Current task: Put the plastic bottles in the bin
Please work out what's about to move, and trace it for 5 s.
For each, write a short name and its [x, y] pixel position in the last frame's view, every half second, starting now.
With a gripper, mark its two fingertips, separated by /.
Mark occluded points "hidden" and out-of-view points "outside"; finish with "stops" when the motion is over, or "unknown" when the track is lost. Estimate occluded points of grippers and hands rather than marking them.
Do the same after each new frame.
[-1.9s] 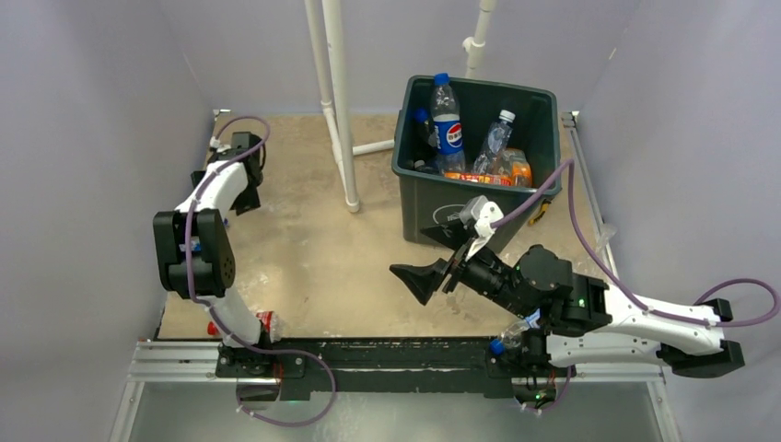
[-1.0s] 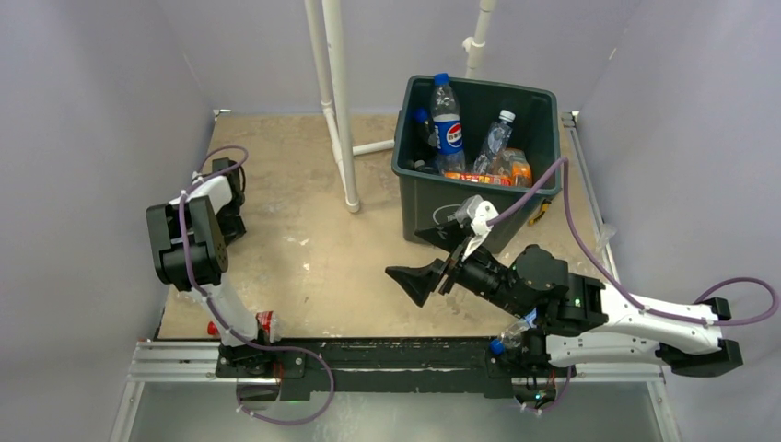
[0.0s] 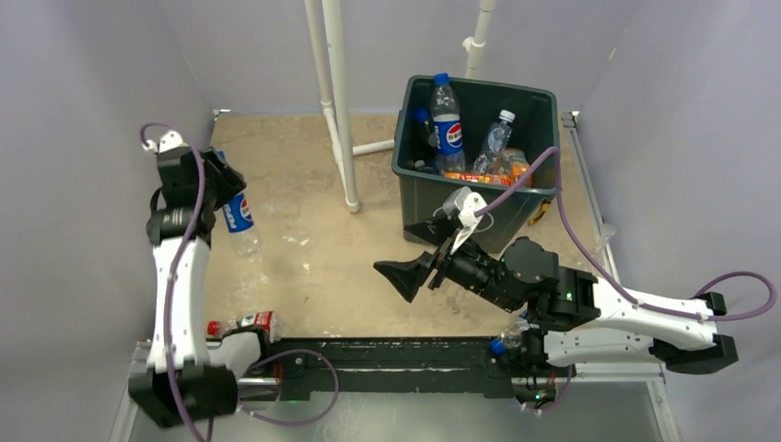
Pepsi bottle with blue cap: [236, 208] [268, 171] [250, 123] [261, 67] [449, 124] [500, 123] [496, 127] [490, 131] stops
robot's left gripper: [221, 191]/[239, 177] [250, 151]/[268, 152] [224, 103]/[233, 126] [236, 45]/[243, 60] [446, 100]/[458, 118] [493, 98]/[519, 121] [292, 81]/[334, 90] [225, 198]/[268, 182] [203, 225]/[237, 212] [192, 225]/[225, 215] [181, 238]/[214, 228]
robot's right gripper: [375, 262]/[403, 226] [363, 249]/[393, 210] [499, 212]/[510, 164] [427, 217]/[454, 170] [446, 206]/[477, 168] [504, 206]/[525, 169] [468, 217]/[492, 178] [410, 239]/[437, 196] [420, 260]/[439, 214] [430, 274]/[444, 229] [428, 281]/[440, 235]

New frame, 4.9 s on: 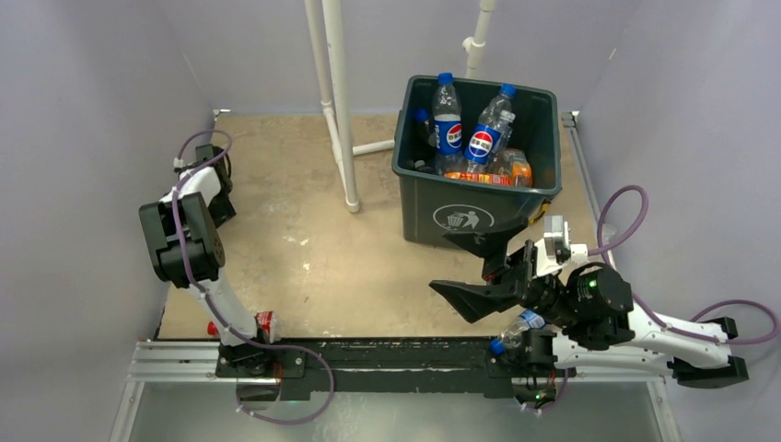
robot's left gripper: [181, 237]/[214, 227] [179, 234]/[211, 223] [170, 228]/[202, 217] [186, 227]/[200, 222] [216, 214]/[228, 210] [265, 203]/[292, 196] [241, 207]/[274, 193] [218, 201]/[252, 186] [228, 224]/[264, 225] [227, 219]/[262, 223] [246, 214]/[258, 215]

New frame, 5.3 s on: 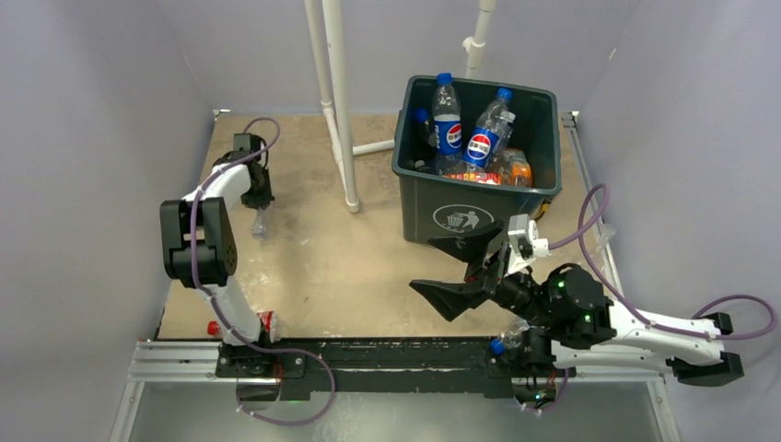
clear bottle with white cap: [260, 212] [213, 170] [275, 179] [300, 211] [327, 209] [433, 151] [470, 136] [471, 143] [459, 158] [448, 158] [439, 165]
bottle with orange-red label: [480, 178] [480, 178] [480, 178] [480, 178] [480, 178] hidden [480, 178] [479, 178] [477, 178] [467, 175] [460, 181]
robot's left gripper: [261, 207]/[263, 207] [216, 162]/[219, 161] [280, 173]/[282, 175] [305, 209]/[306, 211] [302, 201]/[314, 225] [273, 174]/[300, 199] [289, 178]/[317, 179] [284, 188]/[313, 190] [279, 194]/[309, 192] [273, 203]/[305, 200] [285, 203]/[314, 199]
robot's right gripper: [408, 281]/[424, 239] [389, 259]/[409, 214] [347, 209]/[376, 161] [254, 198]/[295, 160] [265, 192]/[290, 169] [462, 88]/[499, 82] [488, 52]/[517, 56] [483, 77]/[528, 89] [568, 109]/[608, 135] [544, 135]/[564, 147] [536, 140]/[544, 144]

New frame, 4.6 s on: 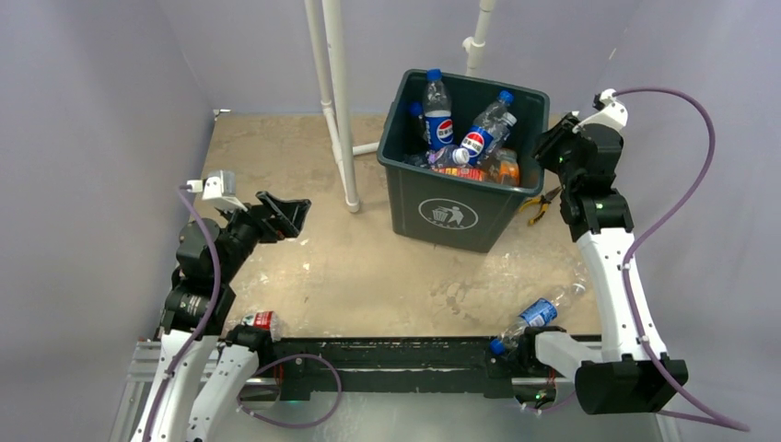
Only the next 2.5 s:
Pepsi bottle with blue cap: [482, 134] [481, 142] [461, 176] [443, 205] [435, 200] [433, 196]
clear bottle with white cap: [444, 158] [437, 167] [419, 213] [403, 252] [400, 248] [396, 245]
dark green bin: [461, 158] [460, 165] [447, 201] [436, 230] [430, 225] [427, 221]
Pepsi bottle with blue cap: [438, 120] [439, 126] [415, 167] [393, 203] [386, 201] [384, 196]
bottle with orange-red label: [461, 175] [459, 183] [446, 231] [434, 269] [432, 263] [428, 259]
orange drink bottle: [505, 168] [503, 177] [491, 211] [479, 238] [474, 229] [470, 225]
small clear water bottle: [493, 143] [492, 150] [471, 181] [451, 205] [444, 200] [441, 196]
dark bottle with blue cap: [421, 129] [420, 135] [396, 180] [374, 217] [368, 216] [367, 211]
robot's left gripper: [277, 204]/[308, 200] [286, 200]/[315, 196] [288, 168]/[316, 167] [292, 181]/[318, 178] [284, 184]/[312, 179] [281, 190]/[311, 185]
robot's right gripper: [539, 137]/[549, 142] [536, 146]/[544, 150] [523, 182]/[531, 185] [506, 192]/[514, 194] [500, 179]/[506, 181] [506, 165]/[535, 175]

